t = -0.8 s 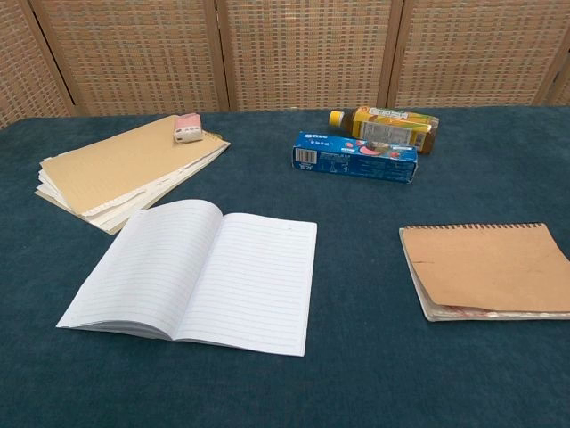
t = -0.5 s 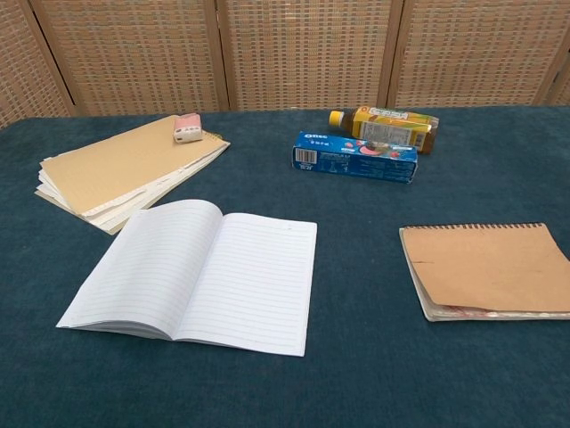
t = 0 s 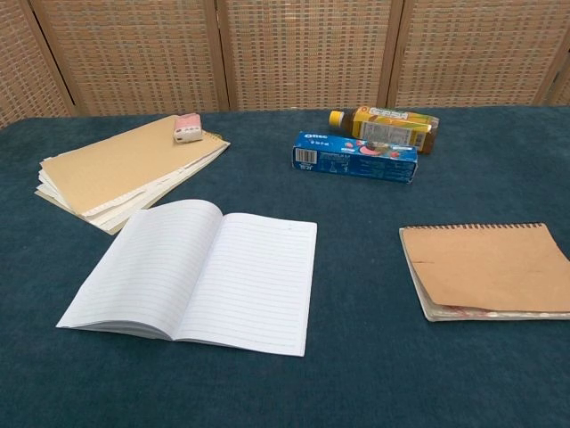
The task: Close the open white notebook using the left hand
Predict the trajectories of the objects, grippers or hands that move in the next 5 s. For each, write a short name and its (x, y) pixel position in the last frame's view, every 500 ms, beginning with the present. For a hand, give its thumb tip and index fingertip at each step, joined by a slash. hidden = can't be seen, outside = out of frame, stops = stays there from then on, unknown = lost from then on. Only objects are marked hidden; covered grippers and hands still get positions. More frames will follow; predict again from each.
white lined notebook: (198, 278) (198, 278) (198, 278) (198, 278) (198, 278) (202, 271) (211, 257) (221, 243) (232, 235) (250, 260) (256, 267)
left robot hand: outside (10, 329)/(68, 202) (51, 334)/(109, 218) (75, 334)/(131, 224) (91, 333)/(146, 226) (96, 316)/(149, 222) (102, 278)/(154, 205) (115, 247)/(172, 178) (145, 232)/(206, 163) (154, 233)/(214, 163) (67, 258)/(116, 144)

